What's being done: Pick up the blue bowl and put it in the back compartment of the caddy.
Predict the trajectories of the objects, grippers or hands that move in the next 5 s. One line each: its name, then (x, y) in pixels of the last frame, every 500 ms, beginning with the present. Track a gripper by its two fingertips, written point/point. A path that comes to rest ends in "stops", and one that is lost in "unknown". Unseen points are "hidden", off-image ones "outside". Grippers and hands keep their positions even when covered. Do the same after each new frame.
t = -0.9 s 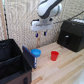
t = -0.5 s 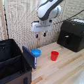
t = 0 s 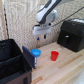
blue bowl: (36, 53) (36, 53) (36, 53) (36, 53) (36, 53) (37, 53) (37, 49) (38, 40) (35, 32) (31, 25) (22, 27)
gripper: (45, 38)/(39, 39) (43, 43)/(37, 44) (43, 46)/(37, 47) (44, 51)/(38, 52) (44, 52)/(38, 54) (42, 53)/(40, 53) (42, 49)/(42, 49) (44, 40)/(44, 40) (44, 31)/(44, 31) (38, 24)/(38, 24) (29, 26)/(29, 26)

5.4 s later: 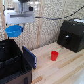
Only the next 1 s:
blue bowl: (13, 31) (5, 40) (0, 46)
gripper: (21, 31)/(21, 31) (10, 38)/(9, 38) (7, 47)/(6, 47)

